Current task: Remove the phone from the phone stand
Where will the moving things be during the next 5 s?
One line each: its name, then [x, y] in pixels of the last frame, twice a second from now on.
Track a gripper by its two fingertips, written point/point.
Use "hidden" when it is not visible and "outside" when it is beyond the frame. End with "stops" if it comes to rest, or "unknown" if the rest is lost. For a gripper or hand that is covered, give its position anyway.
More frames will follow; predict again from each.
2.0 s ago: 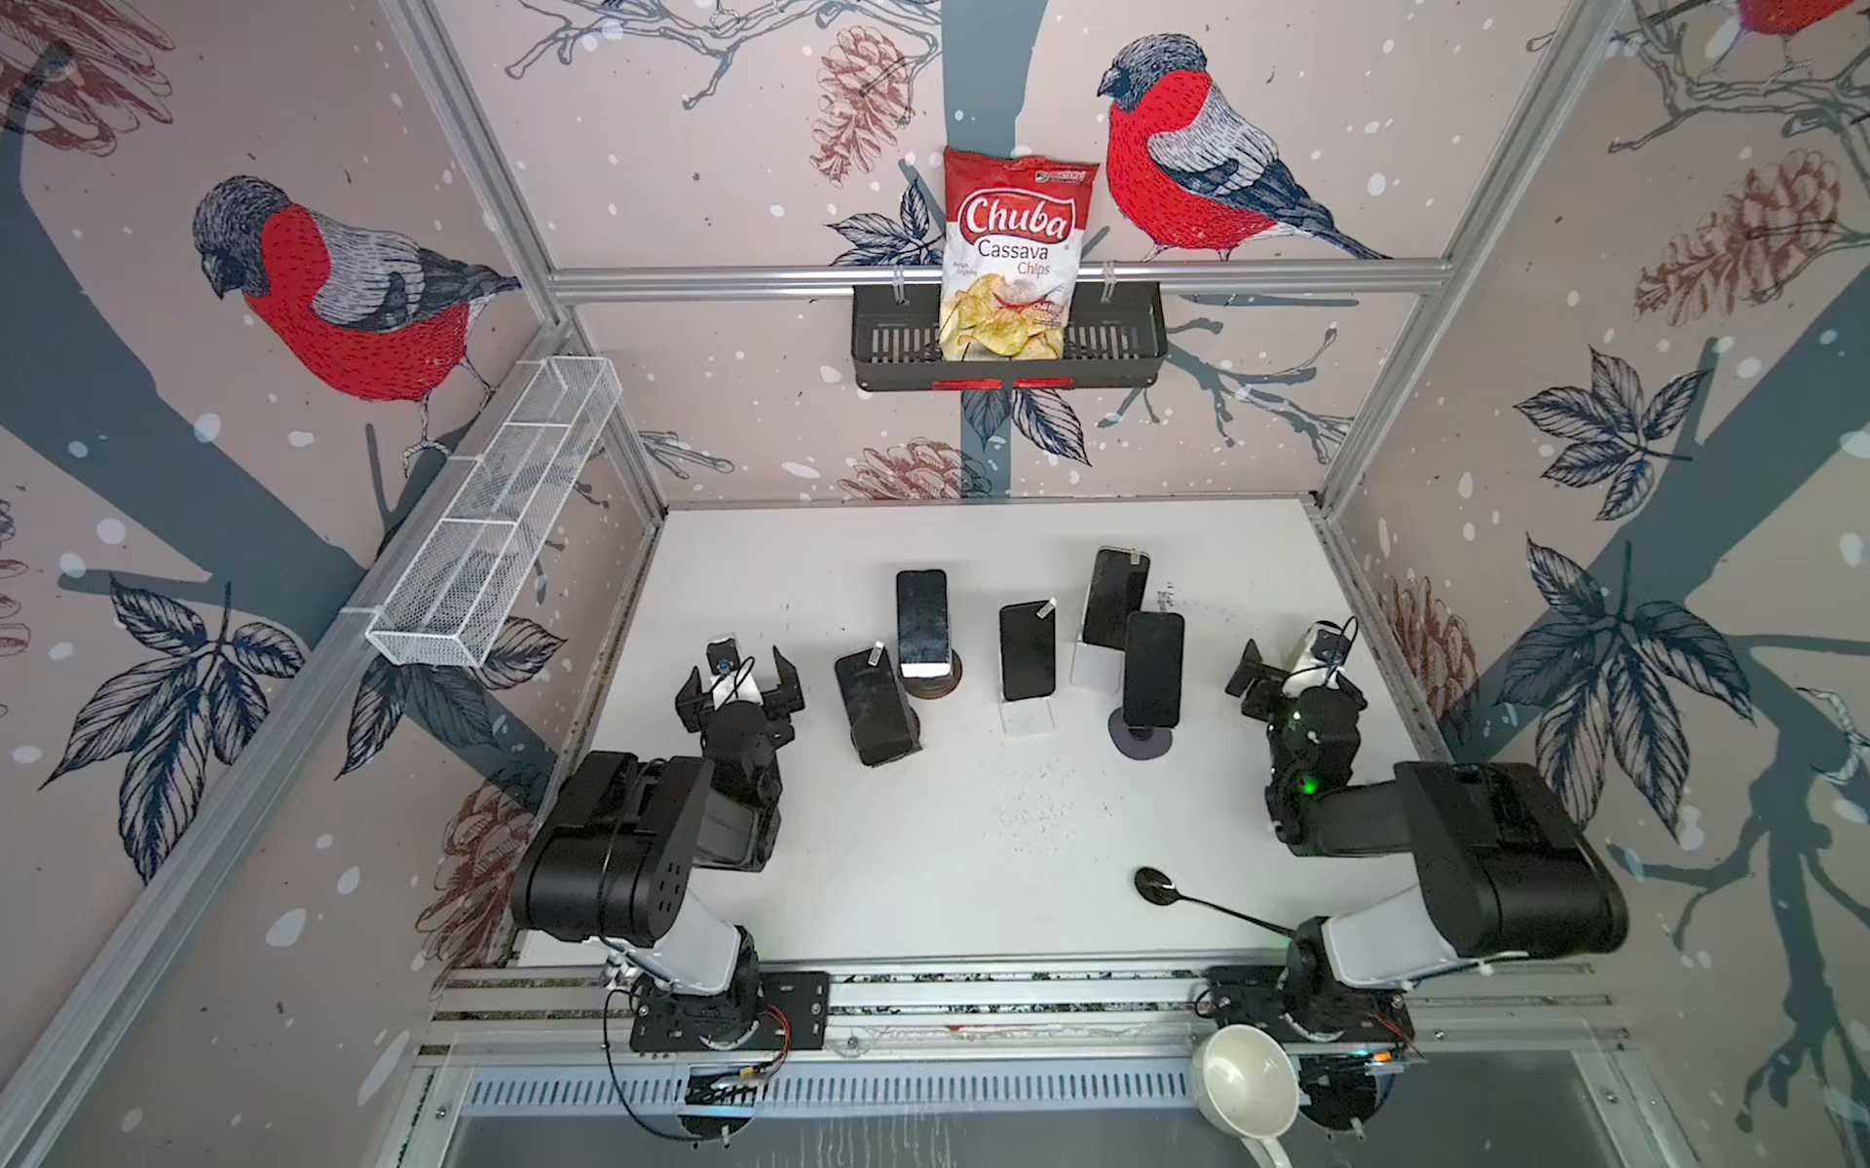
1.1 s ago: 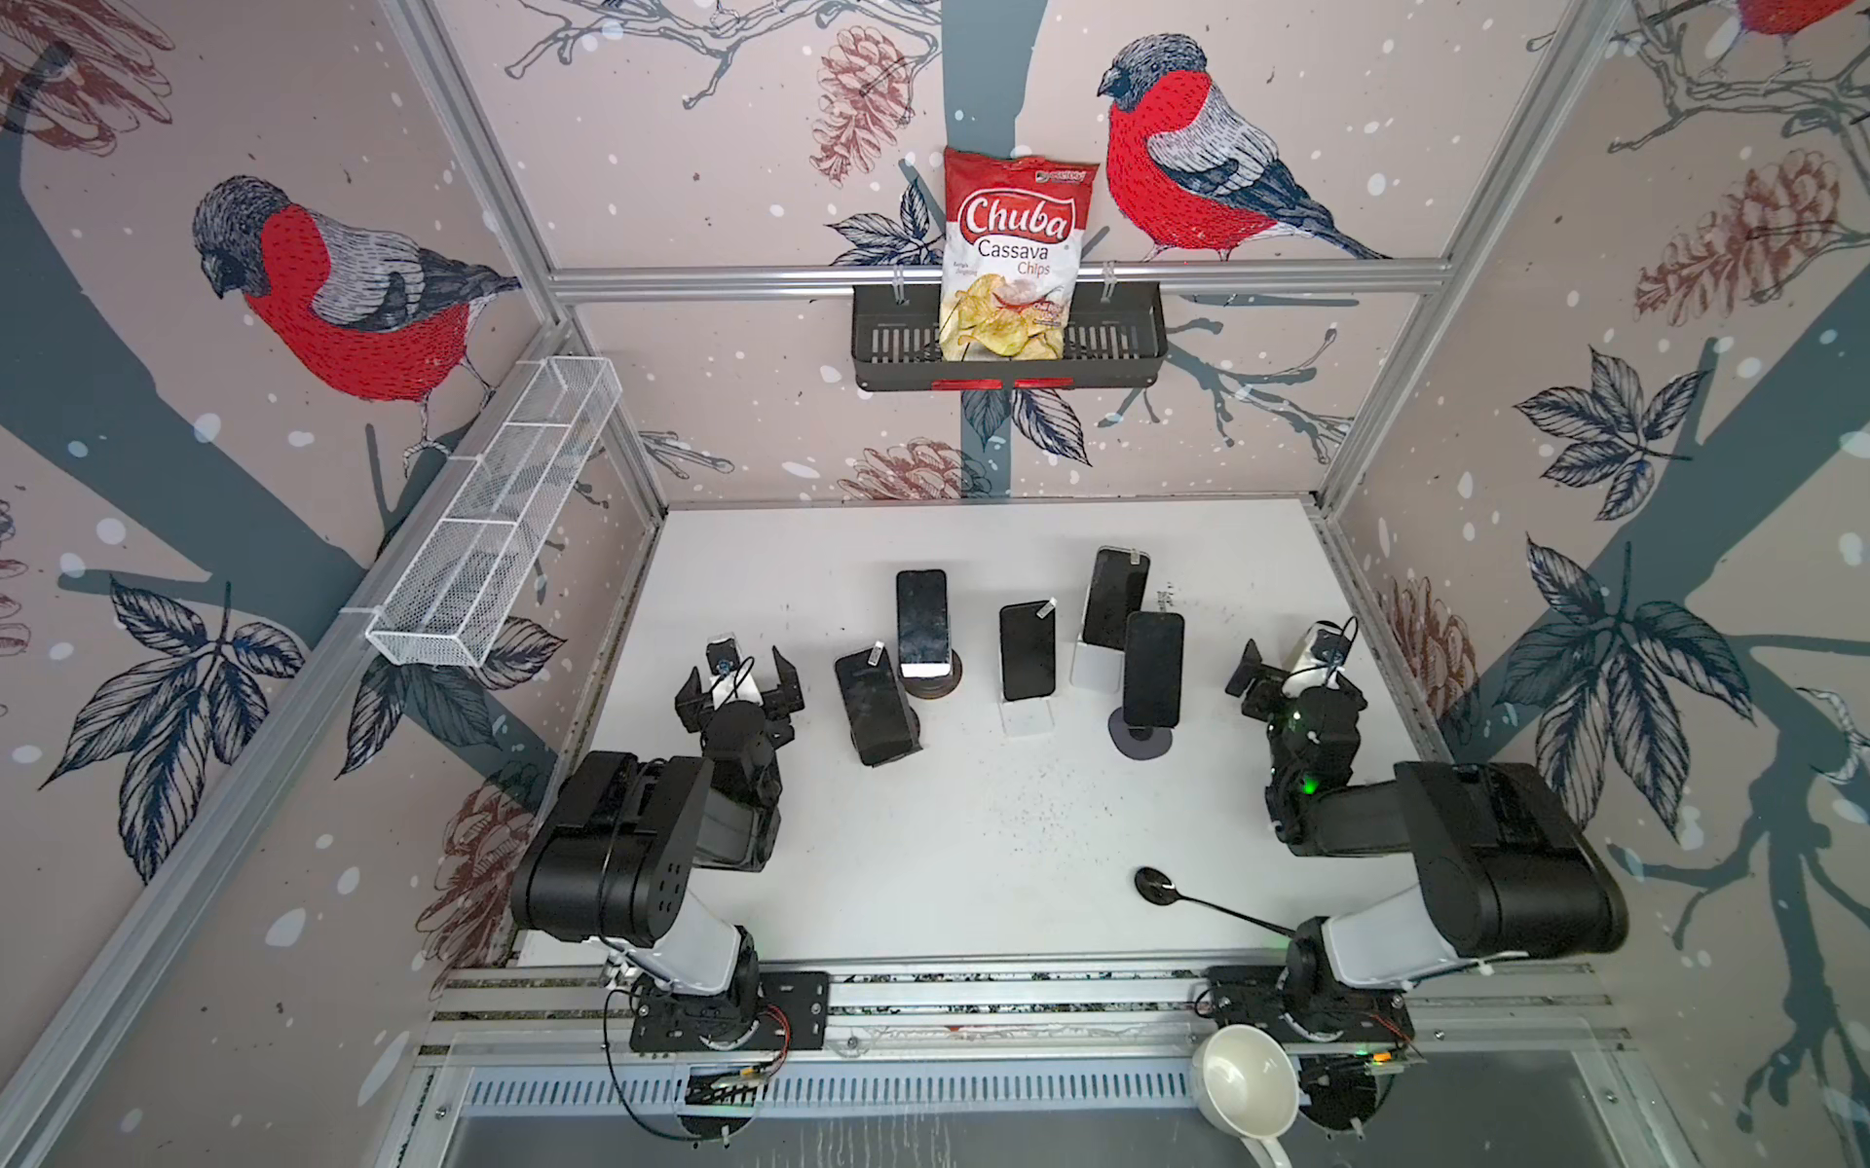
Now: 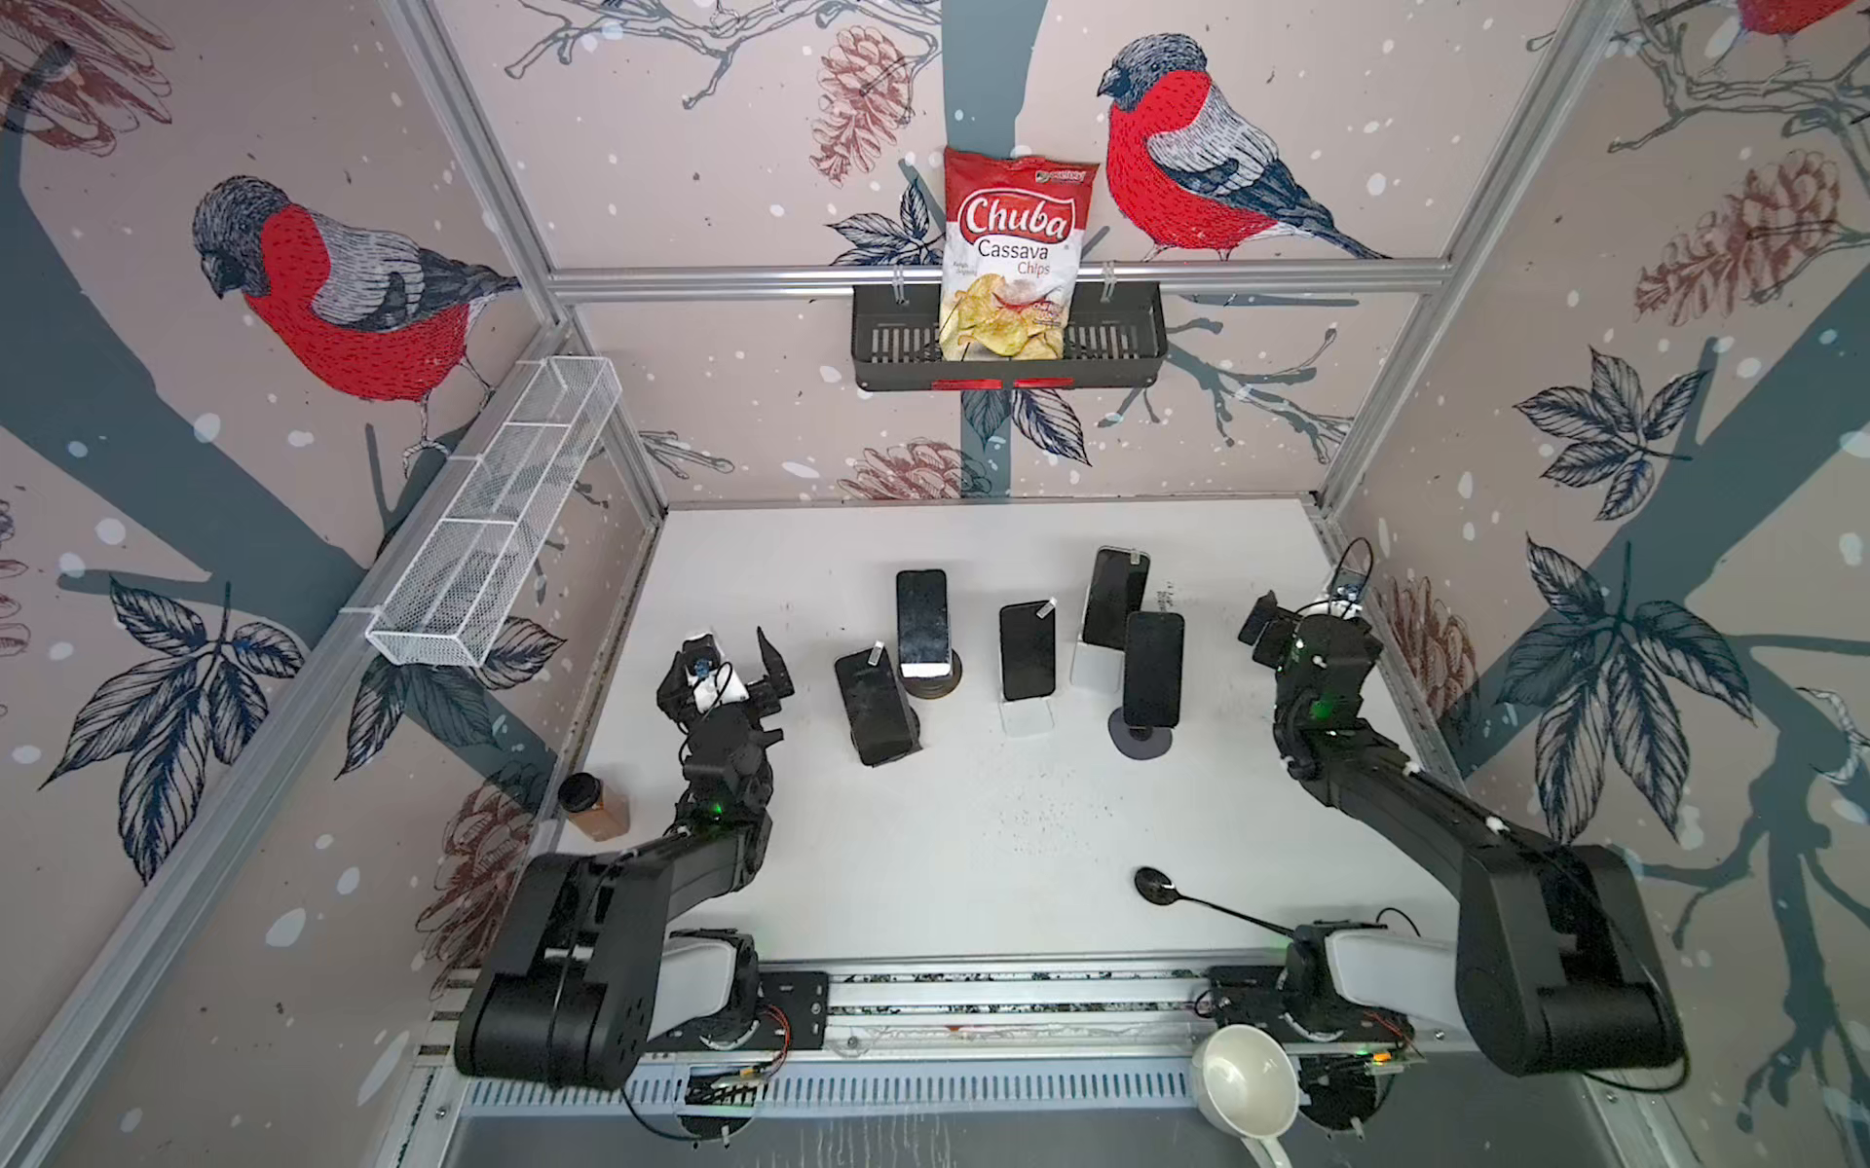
robot's left gripper: [682, 654]/[758, 631] [712, 646]/[785, 620] [811, 659]/[880, 646] [904, 664]/[973, 665] [936, 671]/[1005, 675] [964, 669]/[1032, 677] [1009, 687]/[1072, 707] [1065, 725]/[1123, 758] [1078, 730]/[1134, 767] stops
robot's right gripper: [1271, 596]/[1348, 624] [1277, 585]/[1349, 624] [1246, 589]/[1317, 624] [1201, 612]/[1273, 638] [1174, 636]/[1247, 657] [1146, 667]/[1219, 681] [1135, 673]/[1208, 684] [1127, 682]/[1199, 692] [1126, 688]/[1197, 698] [1125, 686]/[1183, 693] [1127, 686]/[1175, 692]

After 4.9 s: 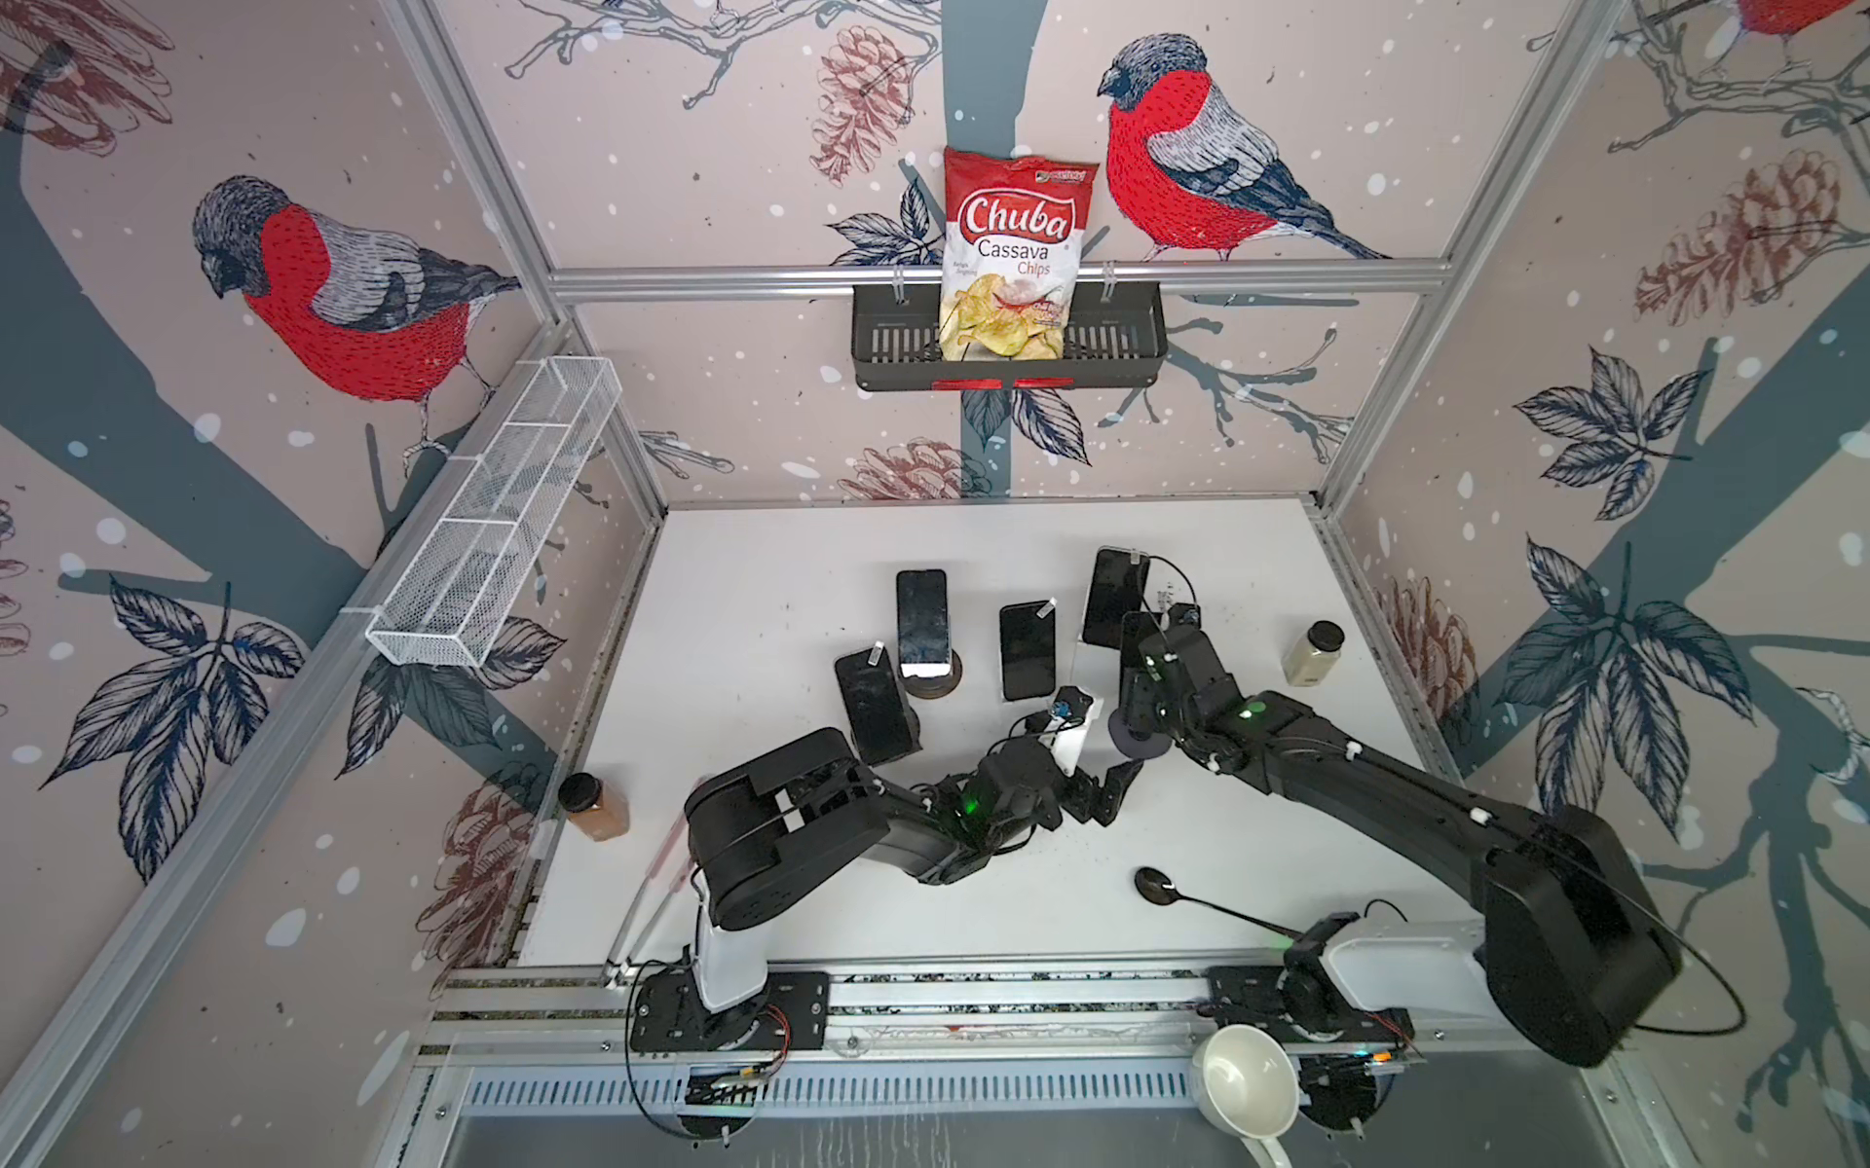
black smartphone: [1151, 669] [1151, 669] [1148, 669] [1148, 669] [1148, 669] [1148, 669] [1149, 666] [1157, 656] [1189, 654] [1224, 671] [1222, 696]
robot's right gripper: [1126, 686]/[1176, 691] [1132, 689]/[1176, 694] [1125, 682]/[1197, 691] [1118, 675]/[1191, 686] [1115, 681]/[1184, 690] [1121, 679]/[1175, 686] [1122, 678]/[1176, 684] [1130, 668]/[1184, 674] [1168, 657]/[1222, 669] [1203, 678]/[1256, 697] [1200, 703]/[1251, 722]

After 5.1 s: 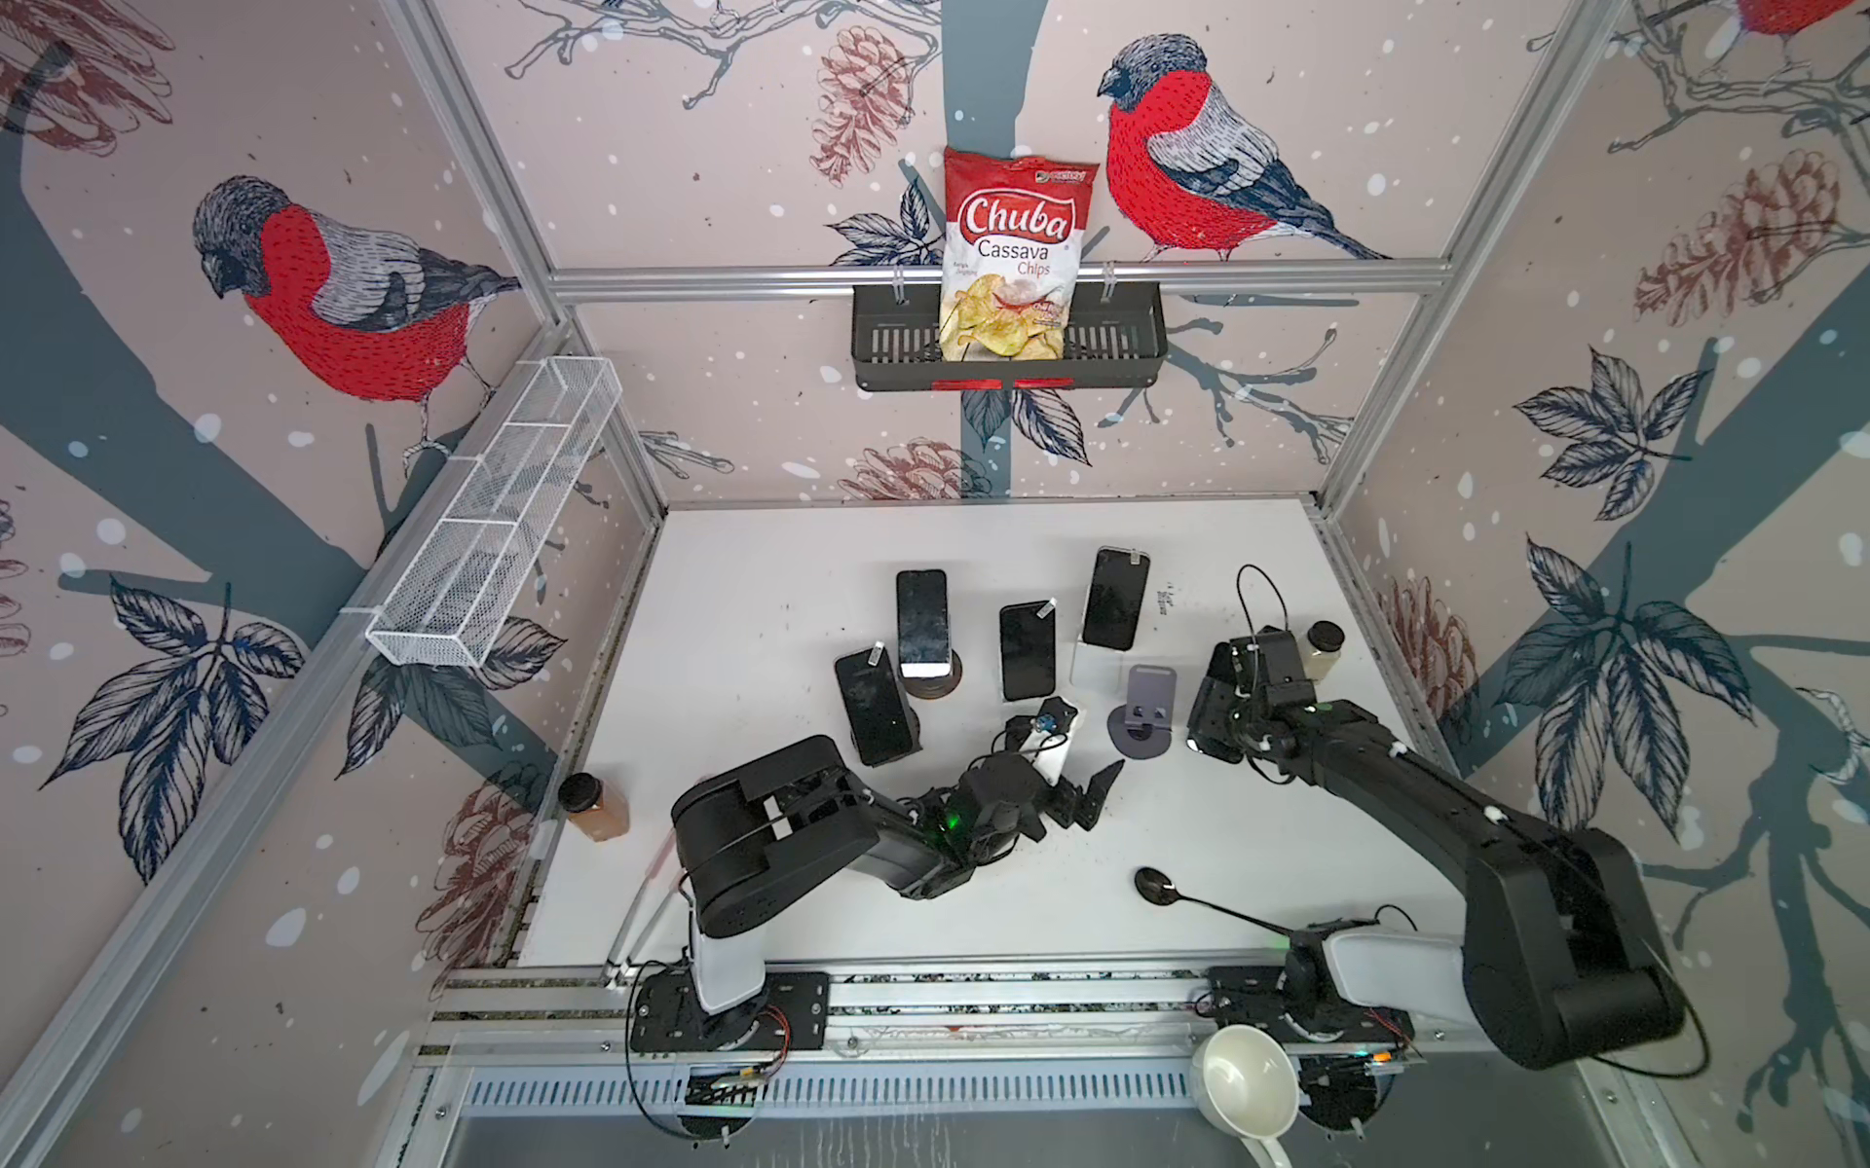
robot's right gripper: [1199, 706]/[1249, 726] [1204, 708]/[1254, 728] [1196, 714]/[1246, 732] [1195, 716]/[1246, 732] [1197, 712]/[1249, 728] [1195, 707]/[1256, 725] [1194, 690]/[1262, 710] [1182, 650]/[1258, 668] [1127, 666]/[1200, 675] [1112, 691]/[1179, 695] [1122, 695]/[1165, 697]

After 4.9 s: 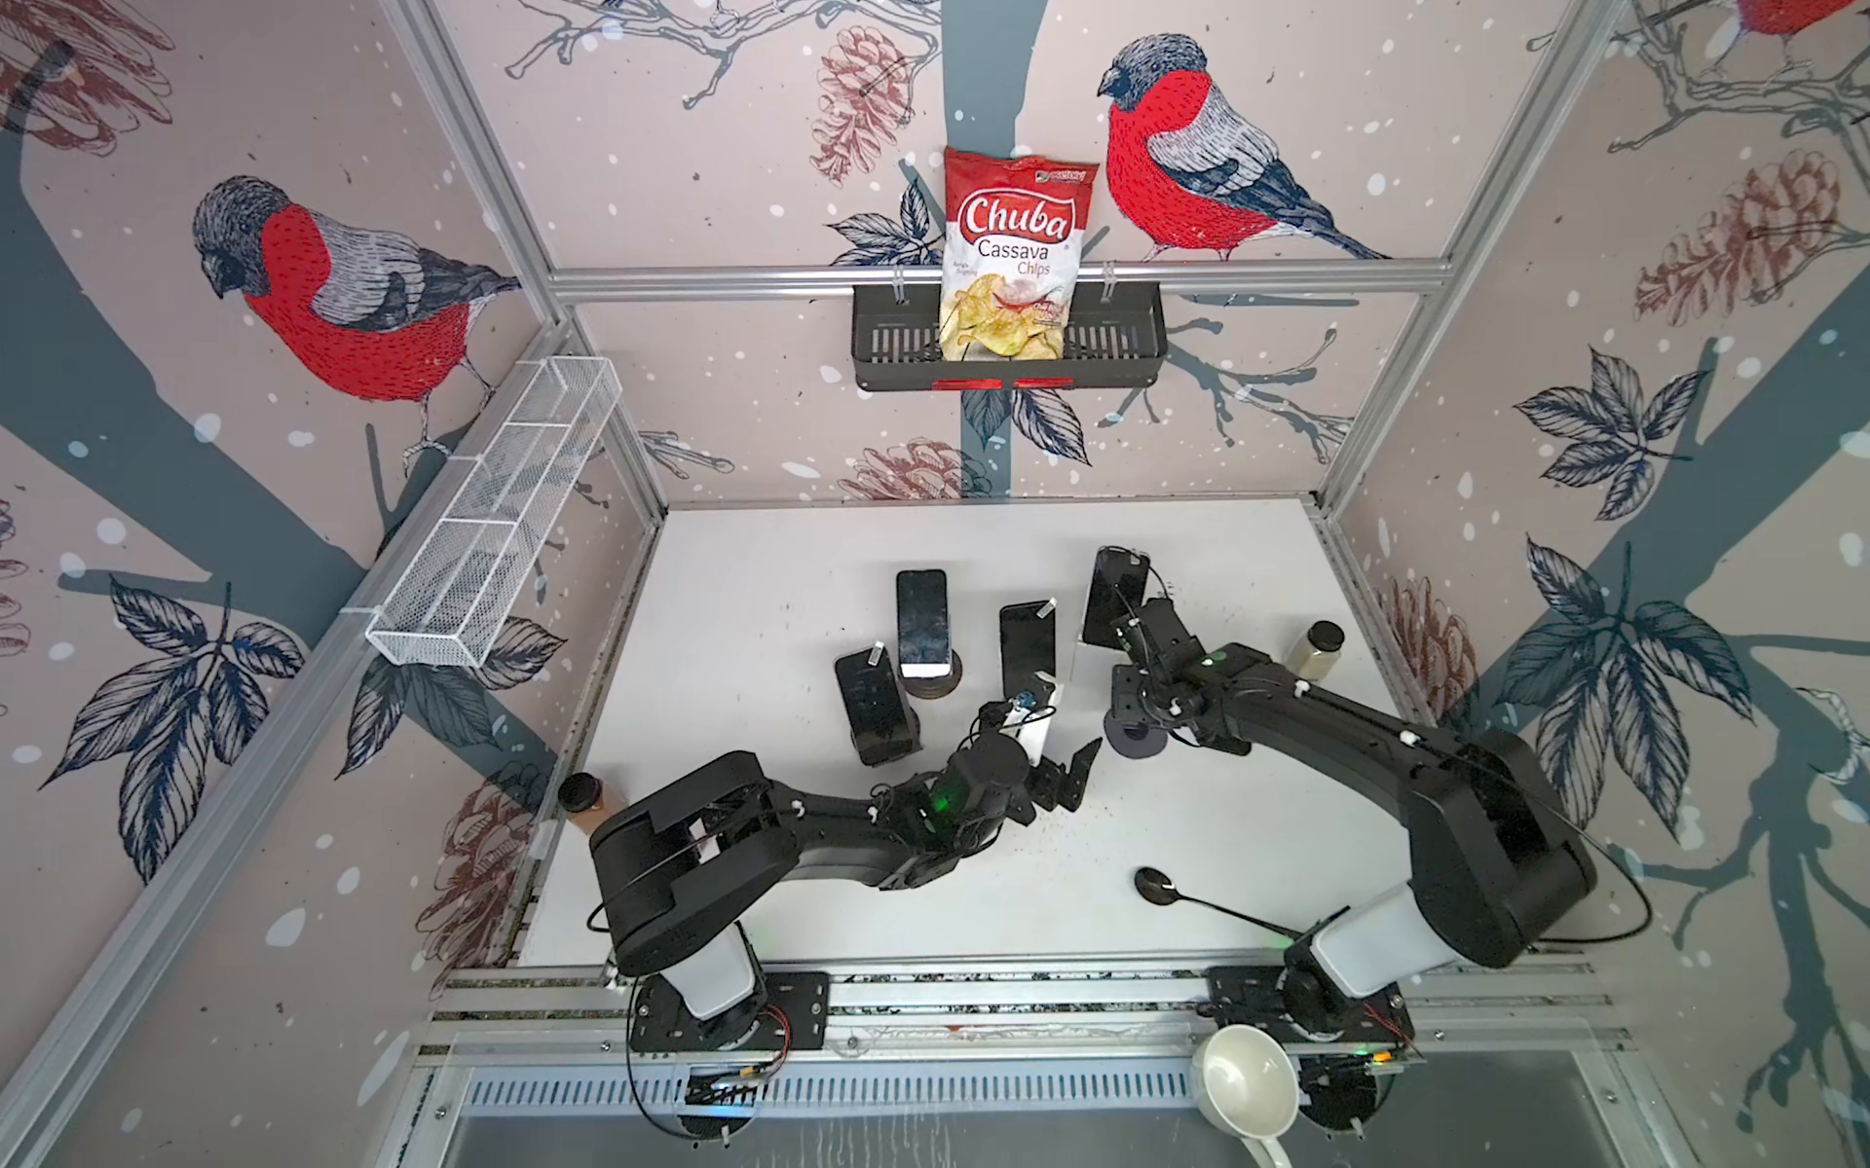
purple-grey phone stand with round base: [1140, 712] [1152, 700] [1199, 644] [1219, 601] [1218, 587] [1215, 589] [1215, 590] [1215, 590] hidden [1215, 590] [1215, 590]
robot's right gripper: [1120, 695]/[1165, 698] [1135, 680]/[1180, 684] [1195, 618]/[1240, 629] [1205, 580]/[1247, 591] [1207, 569]/[1246, 580] [1197, 576]/[1243, 588] [1193, 566]/[1257, 580] [1194, 553]/[1264, 567] [1148, 601]/[1220, 612] [1110, 648]/[1179, 654] [1105, 646]/[1173, 653]

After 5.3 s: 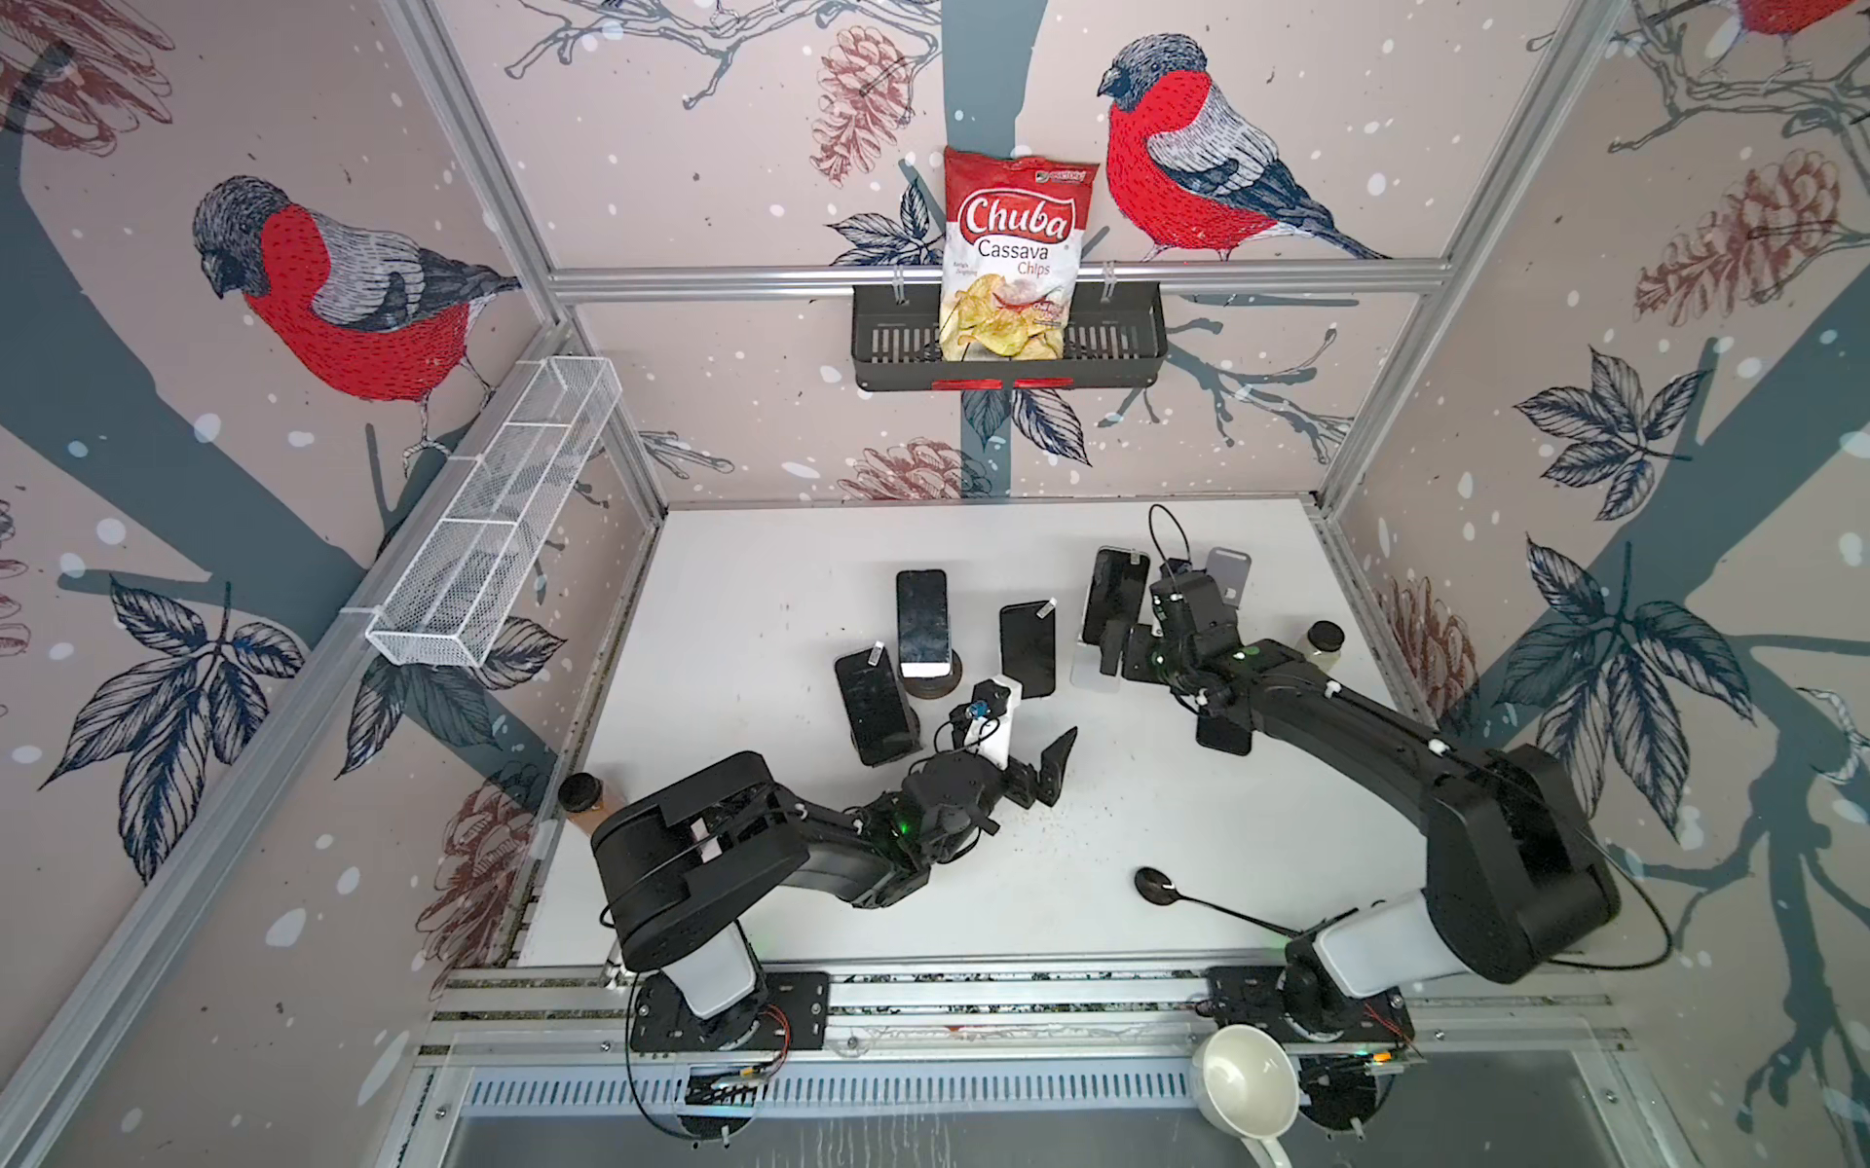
robot's right gripper: [1102, 642]/[1170, 651] [1097, 640]/[1164, 648] [1087, 634]/[1152, 642] [1078, 631]/[1142, 639] [1076, 636]/[1141, 644] [1081, 640]/[1147, 647] [1088, 614]/[1155, 626] [1086, 601]/[1152, 616] stops

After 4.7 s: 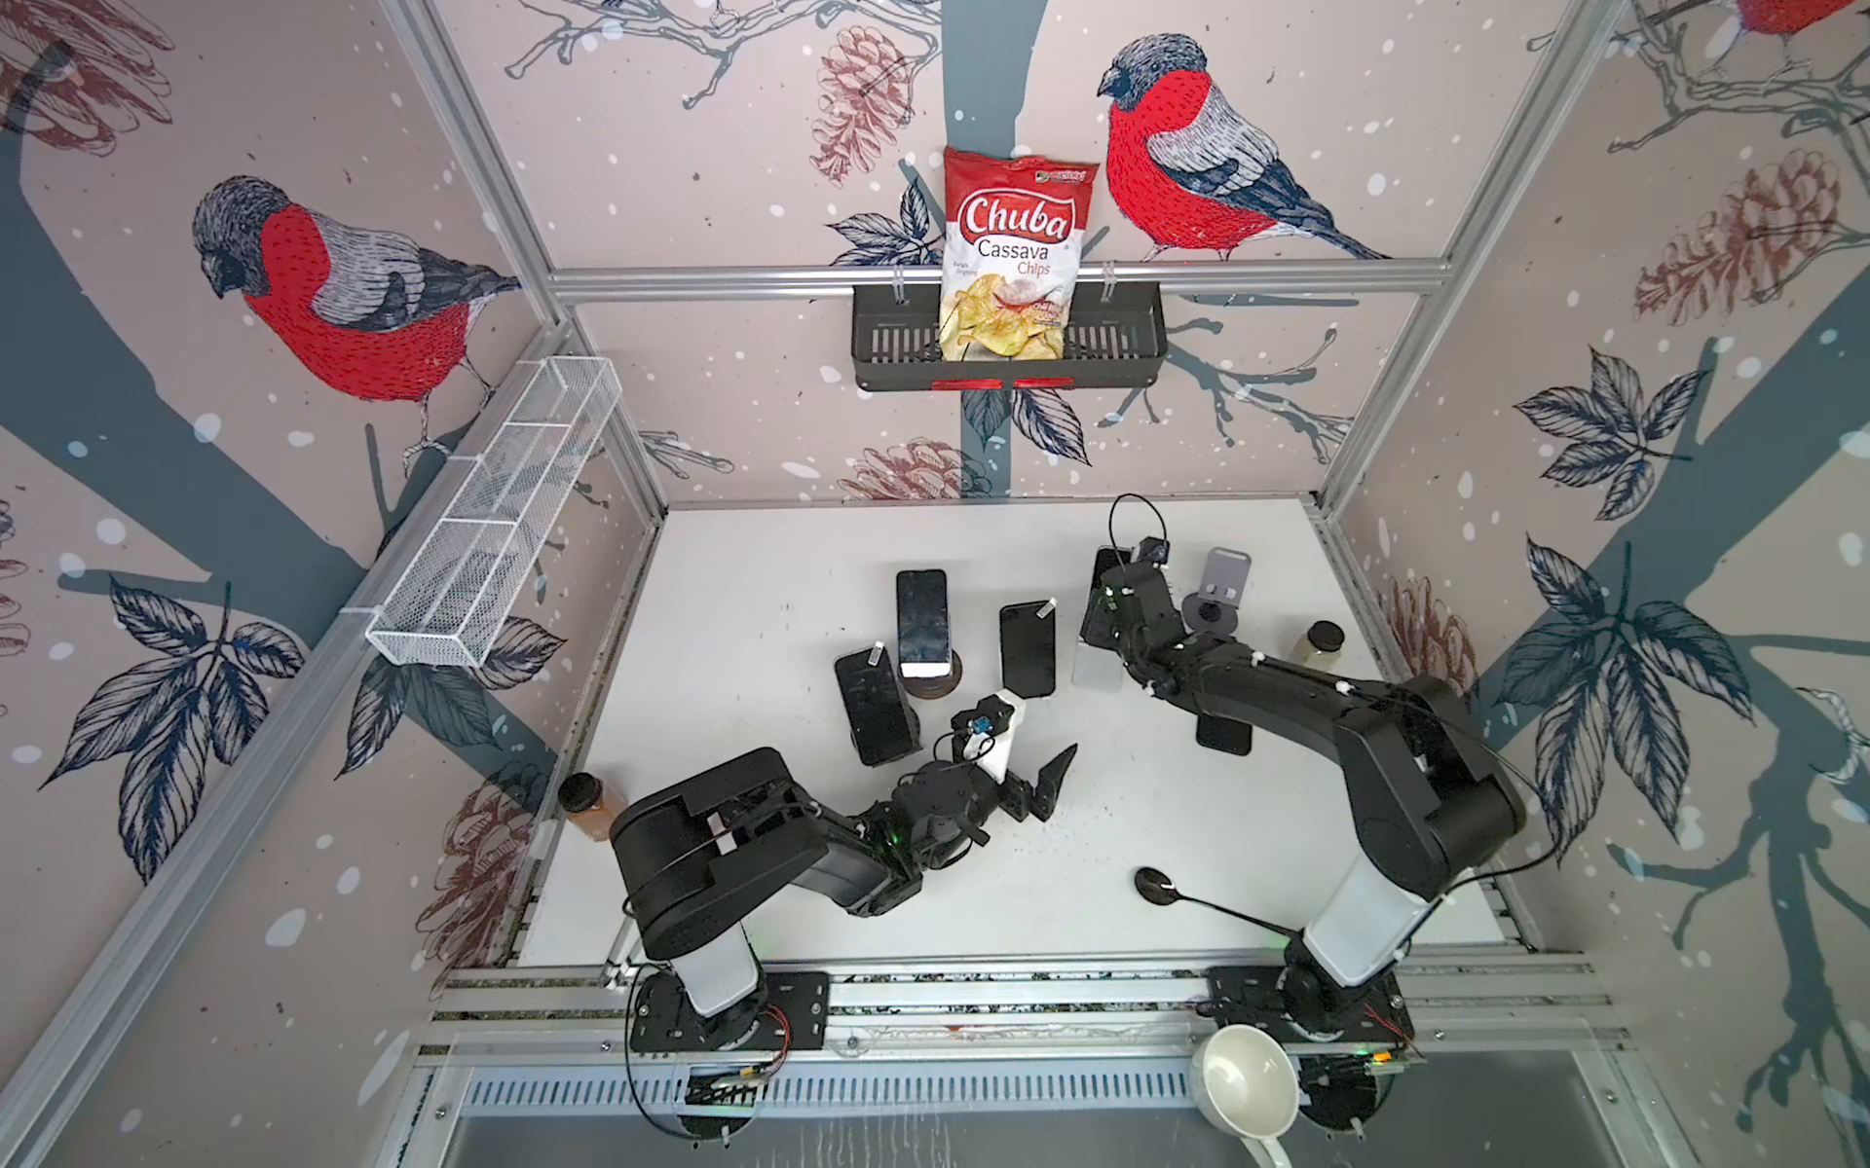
black smartphone: [1113, 599] [1113, 599] [1113, 599] [1114, 599] [1116, 599] [1121, 592] [1127, 597] [1148, 631] [1155, 668] [1160, 699] [1160, 703]
robot's right gripper: [1094, 603]/[1140, 613] [1088, 600]/[1154, 615] [1083, 586]/[1149, 603] [1090, 583]/[1145, 598] [1095, 583]/[1145, 596] [1100, 573]/[1151, 585] [1103, 582]/[1155, 591] [1123, 618]/[1176, 625] [1131, 663]/[1183, 670] [1138, 687]/[1188, 696] [1135, 690]/[1184, 702]

